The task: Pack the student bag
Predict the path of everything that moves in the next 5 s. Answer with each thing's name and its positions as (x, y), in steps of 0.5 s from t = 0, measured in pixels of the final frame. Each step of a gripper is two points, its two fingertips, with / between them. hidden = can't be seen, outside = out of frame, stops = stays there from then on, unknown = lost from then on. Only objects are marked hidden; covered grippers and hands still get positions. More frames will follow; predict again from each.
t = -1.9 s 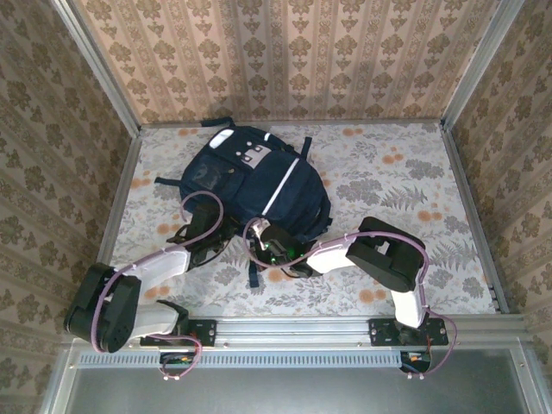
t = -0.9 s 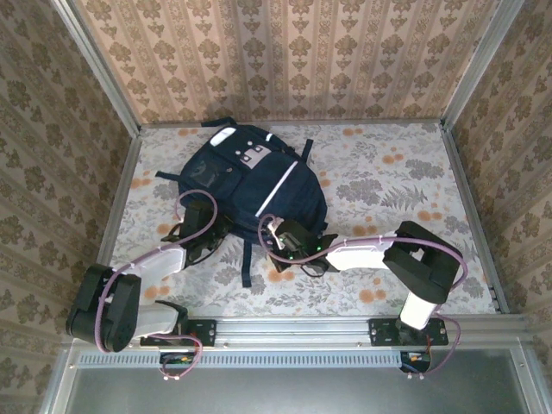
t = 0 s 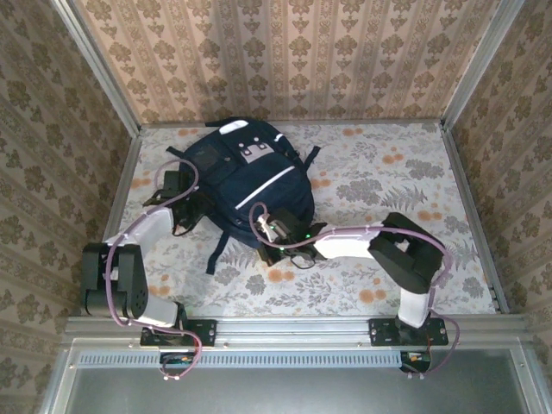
navy blue backpack: (248, 182) (243, 179) (241, 177) (241, 177) (241, 177) (241, 177) (240, 178) (240, 178) (239, 179) (236, 179) (234, 179)
robot's left gripper: (198, 218)/(209, 205) (202, 235)/(212, 222) (213, 236)/(221, 224) (214, 231)/(222, 219) (217, 227)/(218, 226) (216, 227)/(217, 226) (215, 227)/(216, 226) (215, 227)/(215, 227) (214, 224)/(214, 224) (188, 209)/(199, 197) (198, 239)/(207, 224)
robot's right gripper: (260, 253)/(261, 252) (238, 249)/(239, 249) (237, 249)/(238, 249) (234, 249)/(235, 249) (236, 250)/(236, 250) (243, 250)/(244, 250) (251, 247)/(252, 247) (262, 249)/(263, 249) (273, 247)/(274, 246) (244, 252)/(245, 252) (221, 250)/(222, 250)

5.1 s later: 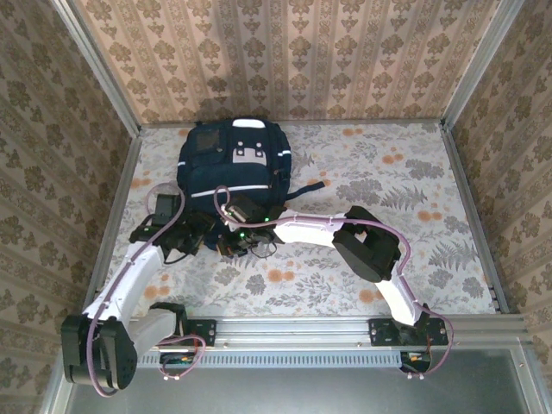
navy blue backpack: (234, 179) (234, 179) (235, 178) (237, 178) (238, 186) (238, 190) (236, 191) (235, 191) (231, 187) stops
robot's left gripper: (202, 240)/(211, 225) (208, 245)/(215, 234) (214, 236)/(215, 234) (230, 232)/(230, 232) (229, 238)/(229, 238) (224, 245)/(224, 245) (222, 246)/(222, 246) (187, 240)/(194, 236) (197, 255)/(205, 244) (199, 245)/(205, 234) (206, 238)/(208, 235)
robot's right gripper: (221, 250)/(222, 250) (221, 250)/(222, 250) (228, 251)/(228, 251) (242, 252)/(243, 252) (246, 257)/(247, 257) (252, 262)/(253, 262) (265, 260)/(265, 259) (236, 257)/(237, 257) (220, 250)/(221, 249) stops

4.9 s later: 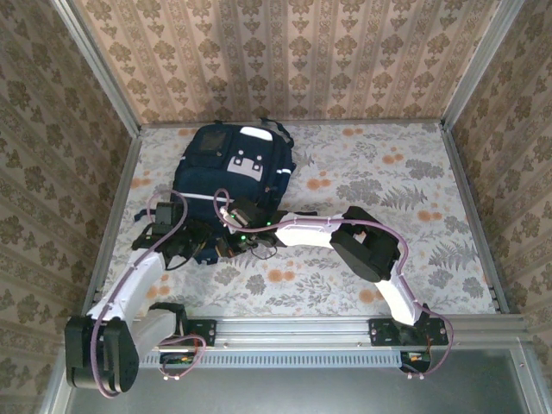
robot's left gripper: (204, 240)/(209, 232) (206, 238)/(206, 238) (205, 239)/(205, 239) (199, 240)/(199, 240) (197, 247)/(205, 235) (215, 251)/(224, 237) (213, 243)/(222, 231) (219, 236)/(219, 236) (220, 235)/(220, 235) (239, 231)/(244, 228) (191, 199)/(223, 196)
robot's right gripper: (220, 250)/(220, 250) (223, 252)/(224, 251) (235, 251)/(236, 251) (252, 243)/(253, 242) (257, 241)/(258, 241) (256, 240)/(257, 240) (257, 241)/(258, 241) (261, 237)/(262, 237) (278, 214)/(279, 214) (283, 218)/(308, 212) (343, 194)/(376, 190)

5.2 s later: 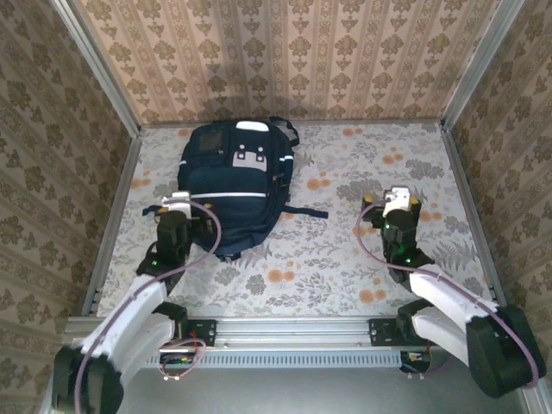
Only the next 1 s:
robot's left gripper: (171, 208)/(204, 205) (161, 206)/(191, 203) (164, 193)/(194, 191)

